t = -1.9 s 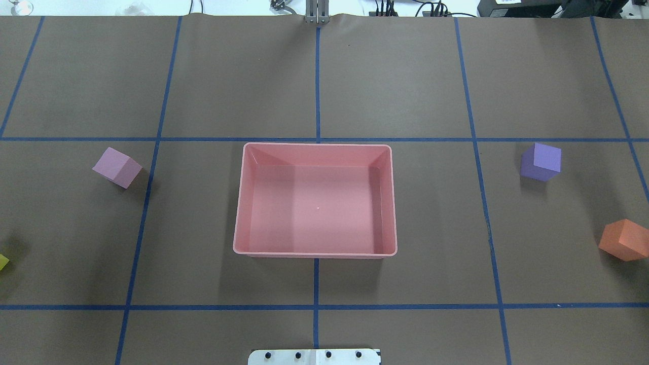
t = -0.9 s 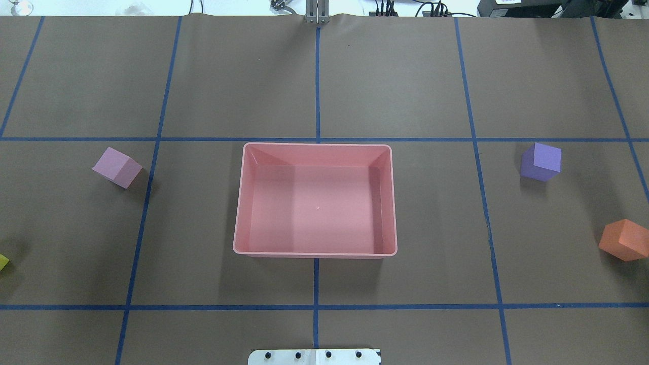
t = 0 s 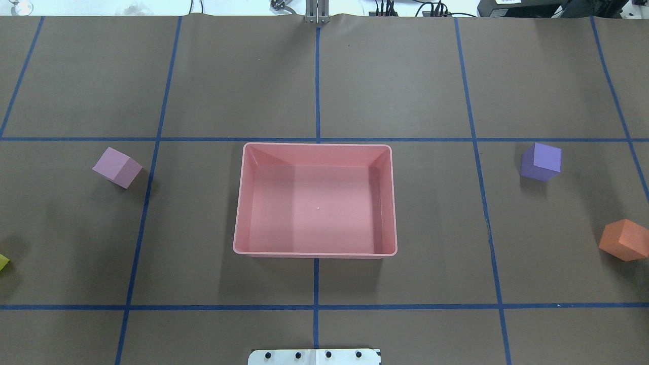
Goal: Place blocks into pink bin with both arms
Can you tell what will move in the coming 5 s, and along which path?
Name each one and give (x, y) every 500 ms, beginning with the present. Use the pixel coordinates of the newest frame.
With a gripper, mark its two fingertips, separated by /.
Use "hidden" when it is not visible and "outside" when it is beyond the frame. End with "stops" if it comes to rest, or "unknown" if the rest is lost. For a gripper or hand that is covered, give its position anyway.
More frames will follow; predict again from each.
yellow block: (1, 262) (1, 262) (1, 262) (1, 262) (1, 262) (2, 262) (15, 250) (61, 209) (167, 177) (256, 173) (315, 202)
robot's left gripper: outside outside outside outside outside outside outside/(12, 261) (49, 210)/(64, 218) (152, 169)/(171, 169) (260, 178)/(285, 177) (285, 186)/(321, 185)

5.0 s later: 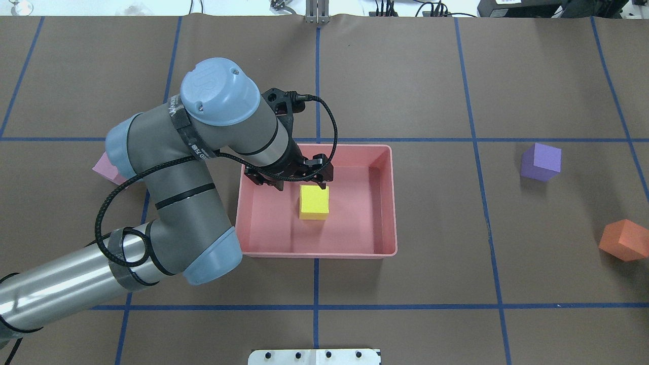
yellow block: (314, 202) (327, 209) stops
orange block: (626, 240) (626, 240) (626, 240) (626, 240) (626, 240) (626, 240) (628, 241) (611, 233) (566, 194) (510, 167) (448, 187)
robot's left gripper: (286, 186)/(321, 185) (220, 181)/(260, 186) (102, 151)/(134, 166) (51, 137)/(80, 155) (49, 136)/(78, 155) (50, 136)/(79, 155) stops
robot's right gripper: outside outside outside (636, 194)/outside (638, 214)/outside (618, 221)/outside (613, 231)/outside (598, 226)/(624, 236) (558, 184)/(581, 198) (482, 148)/(508, 162) (392, 158)/(421, 170)

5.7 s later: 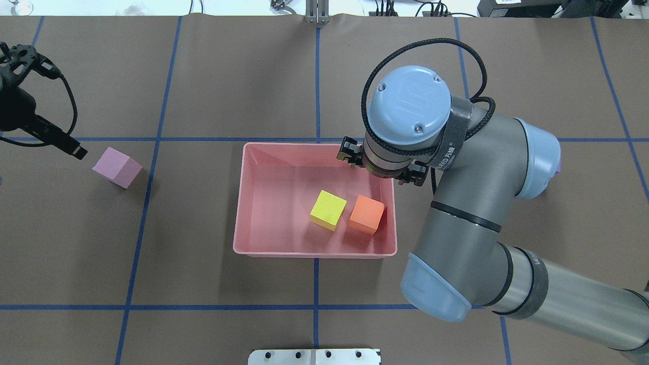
pink block: (118, 167) (118, 167) (118, 167) (120, 170) (125, 180) (118, 184) (116, 185) (115, 187) (136, 179) (187, 160) (245, 165)
robot's left gripper: (55, 138)/(84, 155) (52, 138)/(84, 153) (70, 138)/(103, 146) (102, 152)/(134, 163) (112, 164)/(142, 178) (110, 166)/(140, 181) (104, 173)/(135, 186) (102, 180)/(133, 189) (111, 181)/(132, 186) (166, 155)/(192, 157) (245, 165)/(276, 165)
robot's right gripper: (360, 162)/(402, 176) (396, 131)/(441, 138) (445, 112)/(491, 112) (473, 113)/(518, 109) (482, 113)/(526, 108) (482, 113)/(526, 108) (482, 114)/(526, 109) (481, 113)/(526, 108) (482, 113)/(526, 108) (501, 111)/(546, 105) (540, 113)/(583, 105)

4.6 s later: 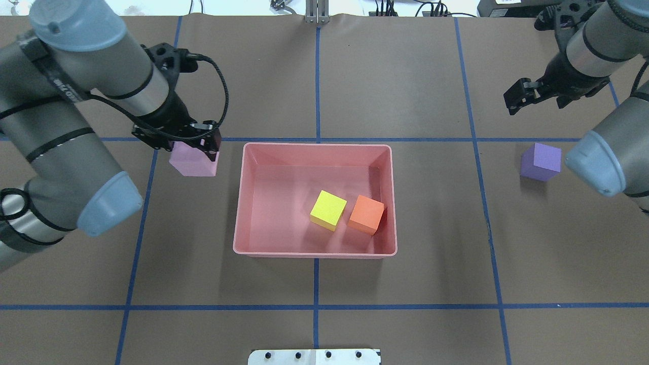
pink block: (195, 157) (255, 167) (293, 197) (299, 202) stops
purple block: (542, 162) (542, 162) (542, 162) (542, 162) (542, 162) (542, 163) (529, 155) (496, 137) (424, 132) (374, 152) (370, 170)
robot's left gripper: (181, 155)/(208, 157) (249, 165)/(283, 165) (208, 145)/(251, 149) (74, 109)/(107, 128) (37, 105)/(68, 126) (36, 104)/(67, 126) (36, 105)/(67, 126) (38, 106)/(69, 127) (40, 107)/(71, 128) stops
robot's right gripper: (509, 110)/(553, 104) (543, 115)/(587, 107) (564, 133)/(604, 124) (558, 137)/(598, 138) (533, 150)/(572, 155) (531, 160)/(569, 163) (526, 164)/(557, 167) (486, 141)/(510, 144) (416, 112)/(442, 123) (356, 146)/(382, 159) (353, 148)/(392, 165)

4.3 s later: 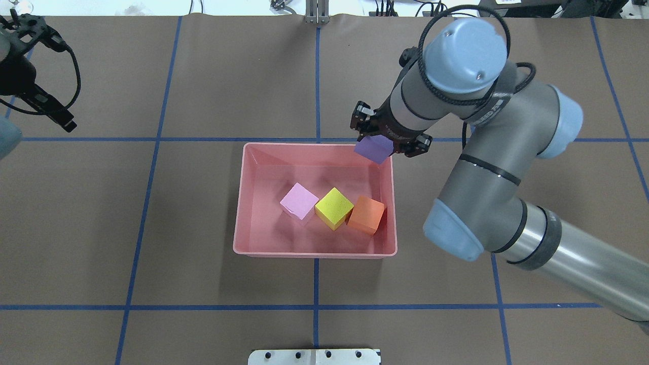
purple block: (375, 146) (371, 163) (368, 180) (366, 188) stops
robot's left gripper: (41, 107)/(71, 128) (43, 107)/(74, 127) (43, 108)/(74, 127) (7, 119)/(43, 135) outside outside outside outside outside outside outside
robot's right gripper: (371, 132)/(396, 144) (350, 150)/(385, 167) (381, 134)/(422, 146) (469, 114)/(512, 115) (577, 108)/(620, 102) outside outside stops

